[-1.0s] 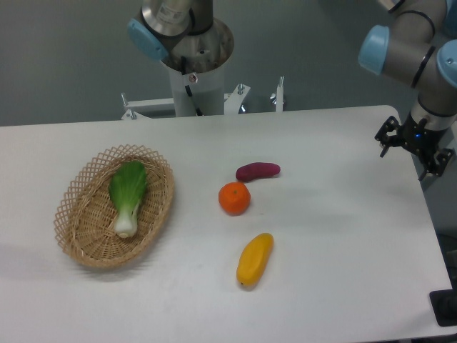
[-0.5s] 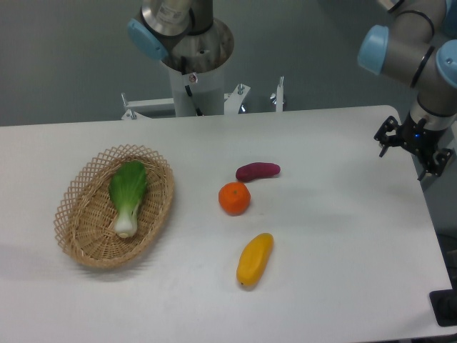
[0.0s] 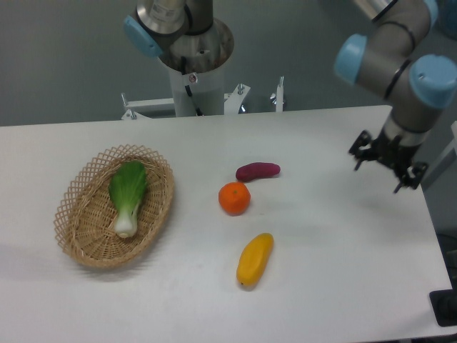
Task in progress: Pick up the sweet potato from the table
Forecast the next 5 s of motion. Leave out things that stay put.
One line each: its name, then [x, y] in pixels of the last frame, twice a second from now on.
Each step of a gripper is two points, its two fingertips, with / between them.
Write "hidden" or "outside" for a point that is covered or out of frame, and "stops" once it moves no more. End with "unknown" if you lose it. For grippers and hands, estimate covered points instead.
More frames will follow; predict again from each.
gripper: [396, 186]/[360, 166] [353, 209]/[316, 189] [316, 211]/[279, 192] [250, 215]/[214, 197] [208, 213]/[174, 194] [220, 213]/[185, 194] [256, 205]/[224, 183] [278, 192]/[249, 168] [285, 181]/[260, 157] [276, 179]/[252, 155] [268, 177]/[248, 155]

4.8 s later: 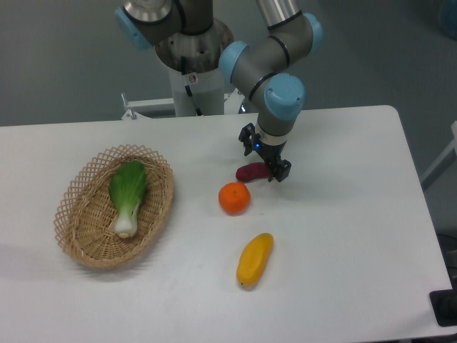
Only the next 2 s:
purple sweet potato: [257, 171] [259, 172] [261, 173] [276, 171] [301, 167]
gripper: [270, 177]/[248, 154] [264, 175]/[249, 159] [262, 171]/[258, 168] [275, 172]/[272, 168] [302, 164]/[298, 161]

